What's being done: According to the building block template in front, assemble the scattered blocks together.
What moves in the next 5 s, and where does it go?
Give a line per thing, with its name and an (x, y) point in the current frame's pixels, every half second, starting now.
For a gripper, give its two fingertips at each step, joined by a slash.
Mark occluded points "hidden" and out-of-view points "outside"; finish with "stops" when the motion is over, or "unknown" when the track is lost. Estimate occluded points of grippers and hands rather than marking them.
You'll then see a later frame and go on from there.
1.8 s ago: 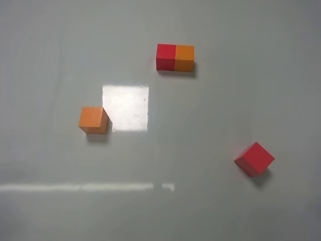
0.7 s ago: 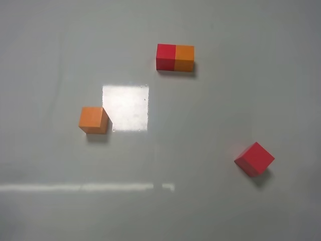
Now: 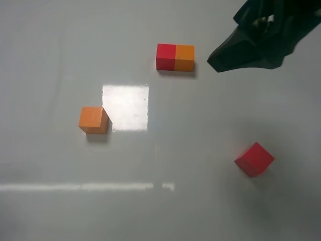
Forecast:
orange cube: (94, 120) (94, 120) (94, 120) (95, 121) (97, 121) (99, 120) (110, 97) (198, 87) (282, 131) (318, 176) (294, 178)
black robot gripper: (212, 66)/(215, 60) (129, 103)/(140, 78) (89, 127)/(103, 93) (86, 136)/(100, 102) (91, 135)/(102, 107) (95, 132)/(103, 110) (105, 108)/(115, 86) (189, 96)/(205, 77) (271, 140)/(290, 121) (305, 185)/(320, 165) (281, 187)/(302, 167)

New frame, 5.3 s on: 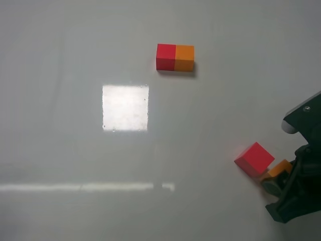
orange cube: (278, 178) (267, 169) (262, 169) (258, 169) (257, 167) (257, 167) (257, 167) hidden hidden hidden hidden
red cube: (254, 160) (248, 154) (245, 153) (242, 151) (242, 149) (242, 149) (241, 148) (241, 146) (213, 126) (157, 124) (149, 130)
black robot gripper: (265, 186)/(289, 167) (255, 175)/(279, 158) (248, 175)/(274, 157) (242, 174)/(268, 156) (235, 169)/(265, 150) (225, 164)/(260, 141) (227, 165)/(259, 142) (233, 162)/(256, 142) (212, 145)/(226, 119) (162, 140)/(165, 114) (156, 144)/(157, 117)

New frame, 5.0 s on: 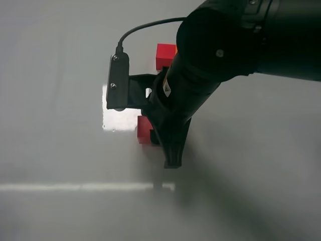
red cube: (149, 130) (150, 129) (146, 130) (145, 131) (144, 131) stops
black robot gripper: (156, 144)/(157, 117) (156, 143)/(158, 117) (153, 144)/(154, 118) (152, 145)/(153, 118) (151, 145)/(153, 118) (148, 146)/(151, 116) (154, 127)/(163, 95) (213, 104)/(223, 82) (296, 91)/(299, 85) outside outside

